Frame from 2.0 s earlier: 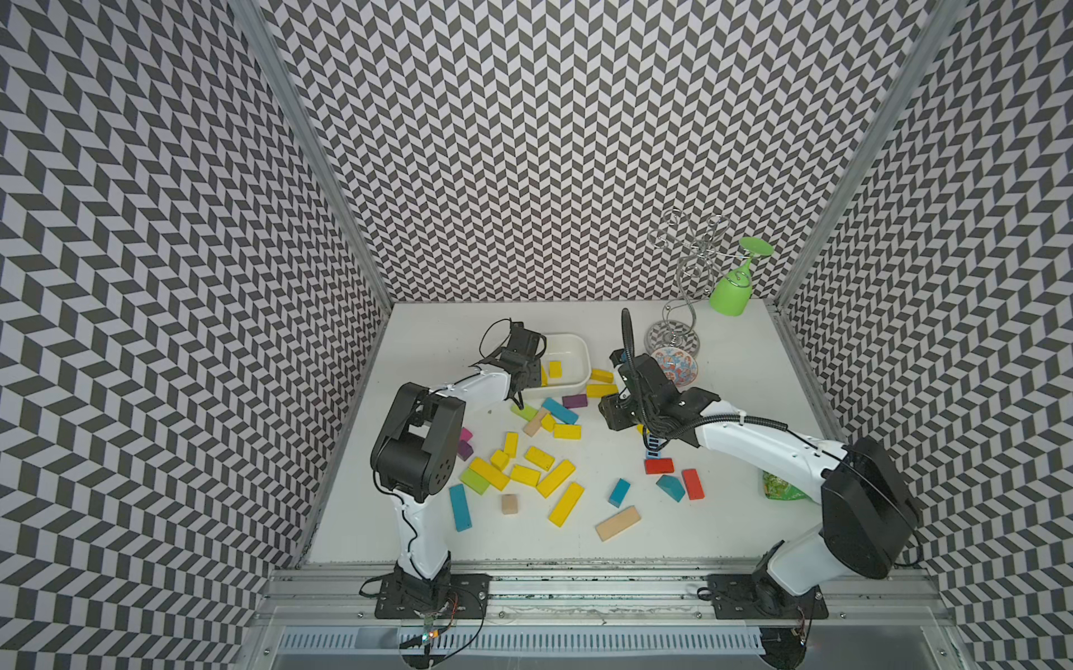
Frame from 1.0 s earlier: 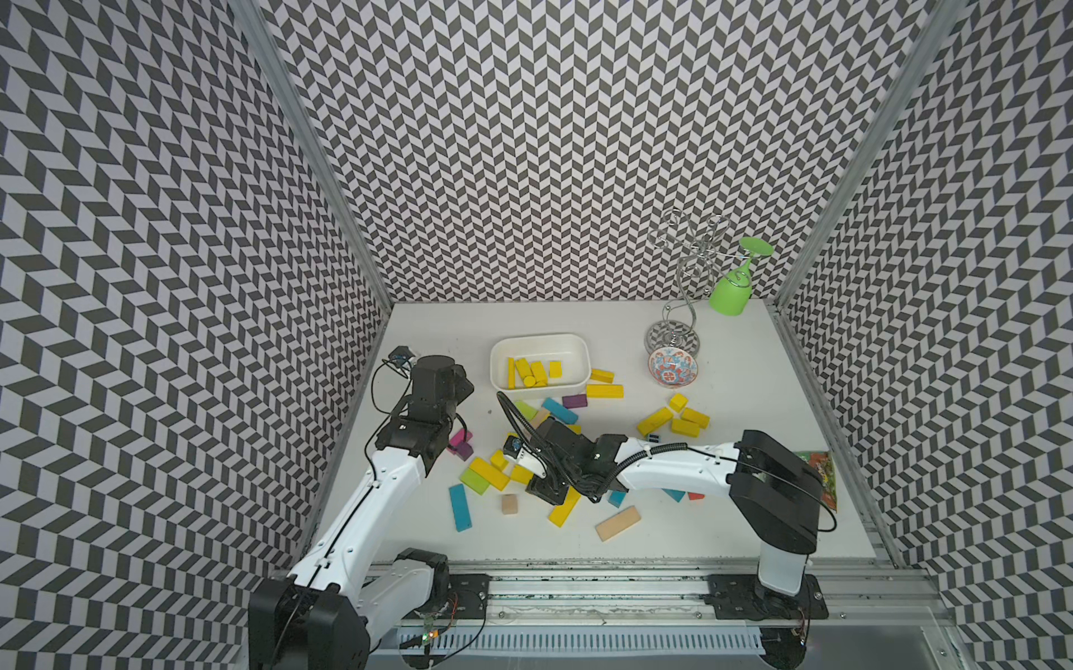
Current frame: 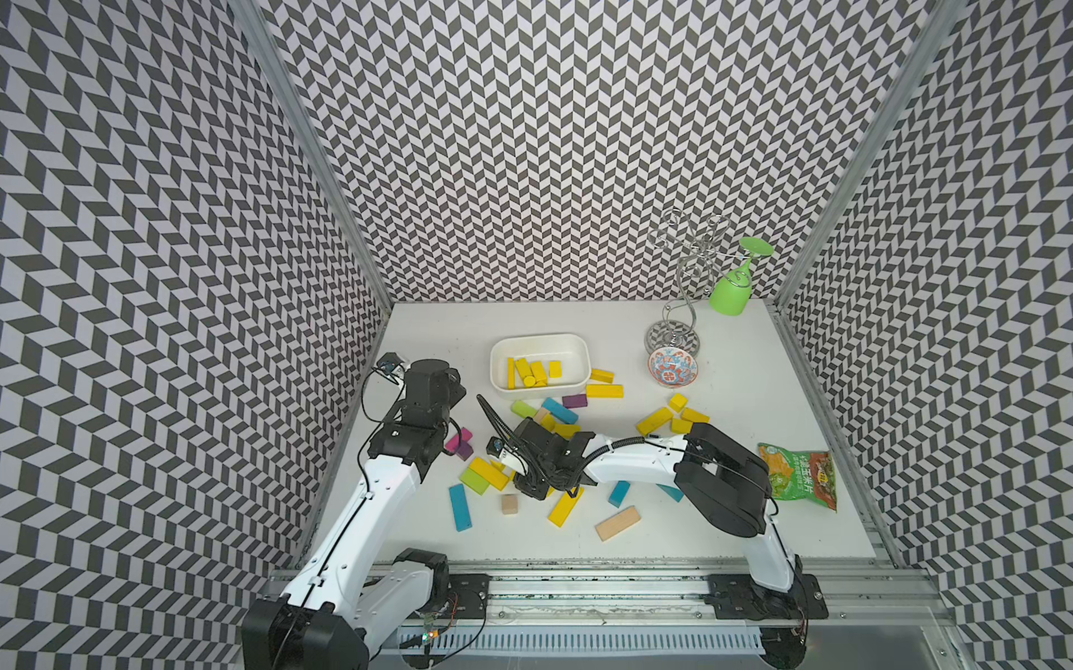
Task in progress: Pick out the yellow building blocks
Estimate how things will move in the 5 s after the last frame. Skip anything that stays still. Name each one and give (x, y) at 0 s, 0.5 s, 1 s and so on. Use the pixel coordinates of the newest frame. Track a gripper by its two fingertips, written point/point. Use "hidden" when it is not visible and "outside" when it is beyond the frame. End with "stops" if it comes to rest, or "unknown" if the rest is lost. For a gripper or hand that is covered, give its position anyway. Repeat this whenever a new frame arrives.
left gripper: (453, 390)/(463, 395) (451, 390)/(461, 395) (463, 393)/(473, 398) (475, 395)/(485, 401) (494, 414)/(507, 419) (500, 428)/(516, 432) (503, 441)/(523, 446) (505, 442)/(518, 445) (510, 413)/(524, 416) (519, 377)/(532, 380) (518, 370)/(533, 374)
right gripper: (521, 484)/(528, 469) (520, 479)/(526, 466) (539, 432)/(541, 418) (558, 385)/(555, 370) (567, 374)/(563, 359) (574, 369)/(566, 353) (593, 387)/(584, 371) (605, 404)/(597, 387) stops

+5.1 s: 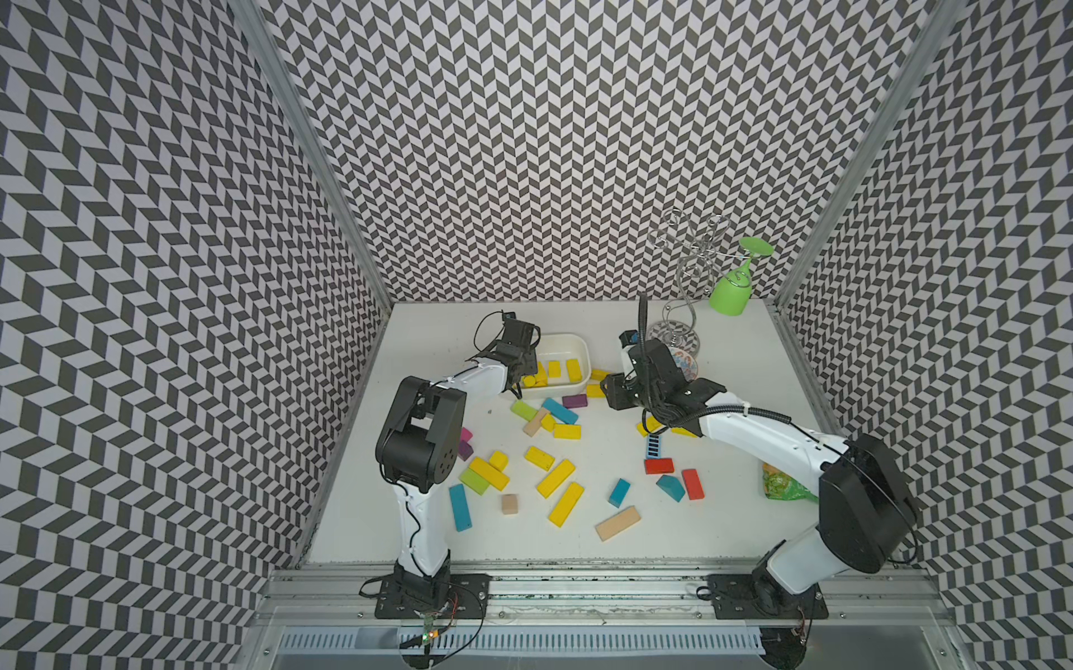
yellow cube block: (498, 459) (498, 459) (498, 459) (498, 459) hidden hidden (503, 419) hidden hidden (548, 357) (548, 357)
left gripper: (518, 370)/(533, 374) (513, 360)/(530, 363) (458, 388)/(470, 393) (441, 407)/(453, 412) (439, 409)/(451, 414) (440, 409)/(452, 414) (444, 410)/(456, 415) (456, 415)/(467, 420) (481, 426)/(487, 436) (502, 456)/(490, 473) (496, 469)/(485, 482)
right gripper: (610, 404)/(602, 387) (615, 400)/(607, 384) (541, 465)/(547, 448) (507, 478)/(512, 462) (495, 467)/(504, 454) (497, 450)/(506, 438) (516, 408)/(521, 395) (546, 370)/(544, 356) (549, 370)/(545, 353) (571, 384)/(563, 367) (592, 417)/(585, 400)

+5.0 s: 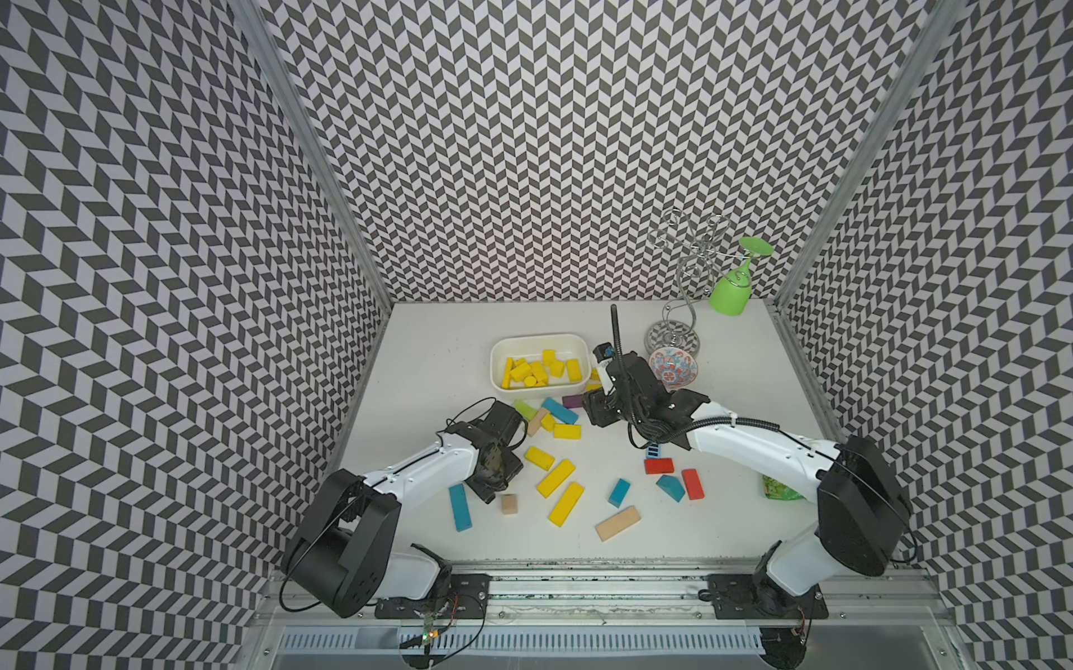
left gripper: (496, 469)/(485, 482) (507, 458)/(496, 471) (518, 447)/(508, 459) (513, 390)/(517, 402) (514, 362)/(521, 375) (514, 356)/(521, 370) (509, 358)/(517, 373) (490, 389)/(498, 404) (472, 405)/(479, 420) stops
right gripper: (592, 417)/(585, 400) (594, 418)/(587, 401) (597, 419)/(590, 402) (604, 417)/(596, 401) (599, 413)/(593, 396) (599, 412)/(591, 395) (595, 428)/(589, 411) (568, 491)/(577, 472) (548, 477)/(556, 459) (538, 469)/(546, 453) (534, 458)/(542, 444)

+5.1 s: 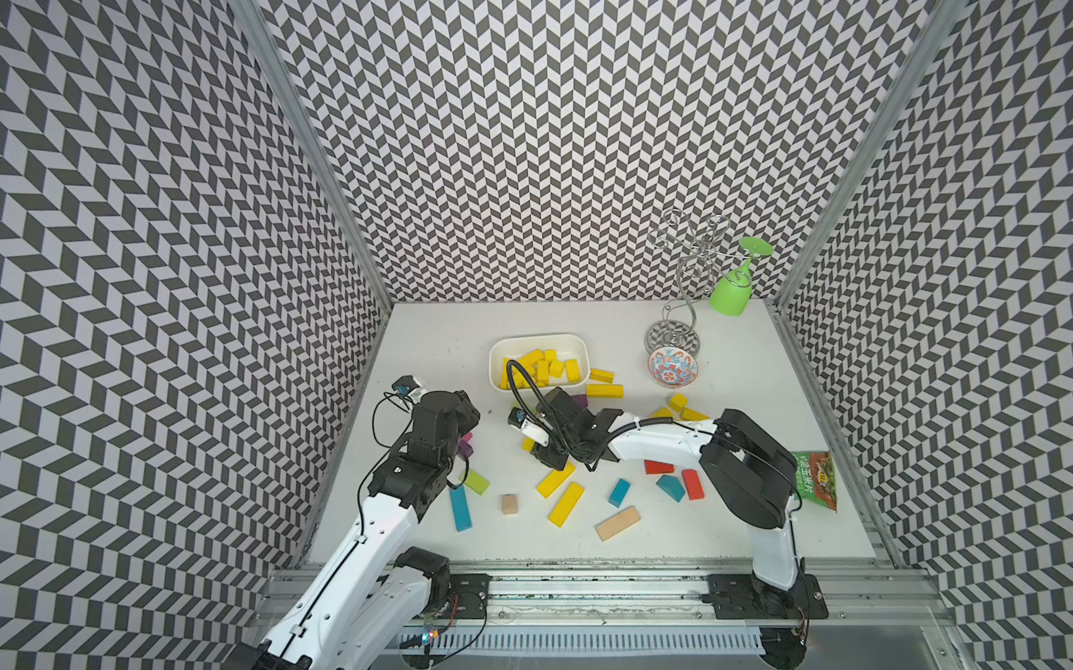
short yellow block: (535, 447) hidden hidden hidden hidden (542, 368) stops
left gripper: (469, 407)/(478, 420) (471, 402)/(480, 415) (474, 401)/(482, 414) (473, 399)/(481, 412) (483, 394)/(489, 410) (511, 404)/(513, 422) (548, 448)/(561, 461) (547, 466)/(563, 479) (548, 471)/(565, 482) (550, 472)/(562, 482) (548, 461)/(560, 471)
right gripper: (533, 456)/(542, 442) (542, 392)/(545, 379) (537, 382)/(543, 369) (535, 379)/(543, 363) (548, 387)/(553, 371) (593, 420)/(589, 403) (614, 425)/(606, 408) (627, 425)/(620, 407) stops

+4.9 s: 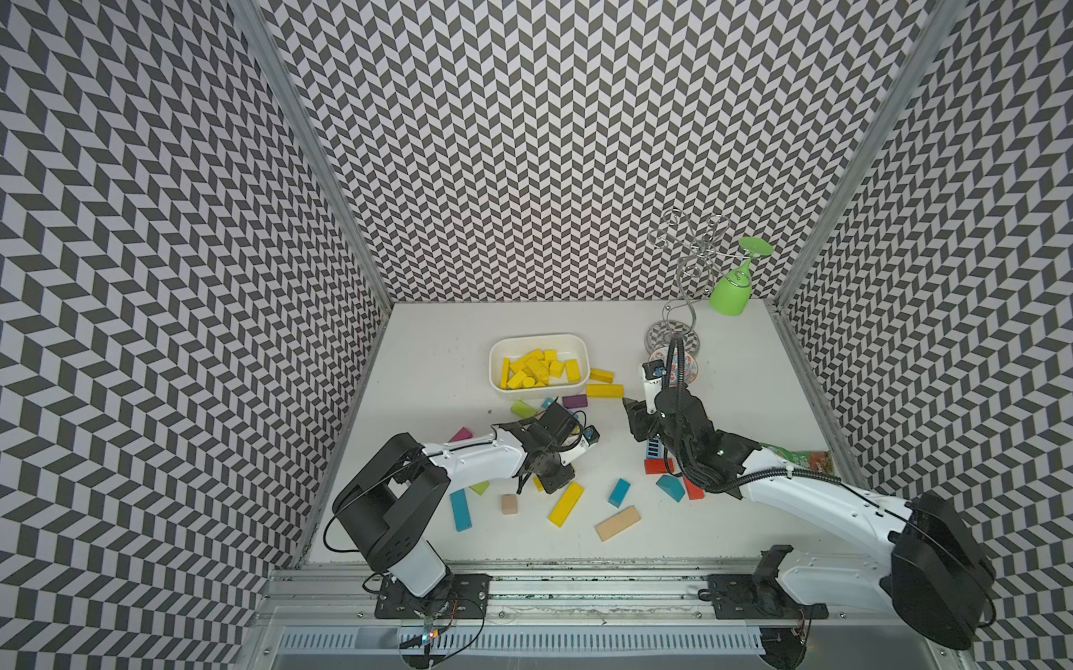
long yellow block: (553, 476) hidden (533, 370) stops
left gripper: (548, 471)/(560, 481) (549, 423)/(561, 432) (537, 381)/(549, 390) (527, 365)/(539, 376) (524, 358)/(538, 369) (504, 365)/(515, 380) (493, 377)/(502, 395) stops
right gripper: (632, 424)/(625, 405) (637, 424)/(630, 405) (638, 424)/(631, 405) (637, 424)/(630, 405) (638, 424)/(632, 405) (639, 429)/(631, 413) (651, 429)/(639, 414) (658, 428)/(646, 414) stops

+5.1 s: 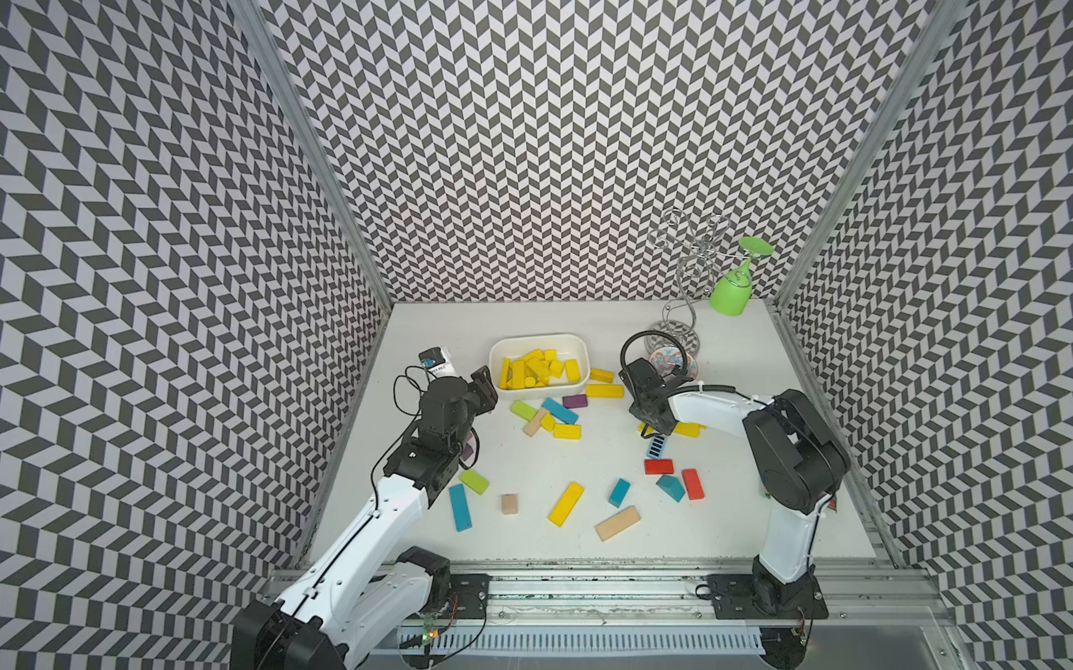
long yellow block: (655, 422) (648, 416) (642, 410) hidden hidden (538, 367) stops
left gripper: (486, 382)/(496, 400) (486, 382)/(496, 400) (486, 382)/(496, 400) (486, 382)/(496, 400) (489, 384)/(497, 404) (491, 387)/(498, 407) (496, 385)/(501, 405) (545, 432)/(550, 451) (564, 487)/(579, 499) (559, 500)/(576, 514) (560, 499)/(575, 511)
right gripper: (661, 427)/(650, 415) (649, 420)/(639, 408) (630, 408)/(620, 396) (577, 379)/(570, 365) (562, 375)/(552, 365) (547, 372)/(535, 365) (552, 368)/(538, 353) (604, 420)/(593, 402) (642, 423)/(635, 403) stops

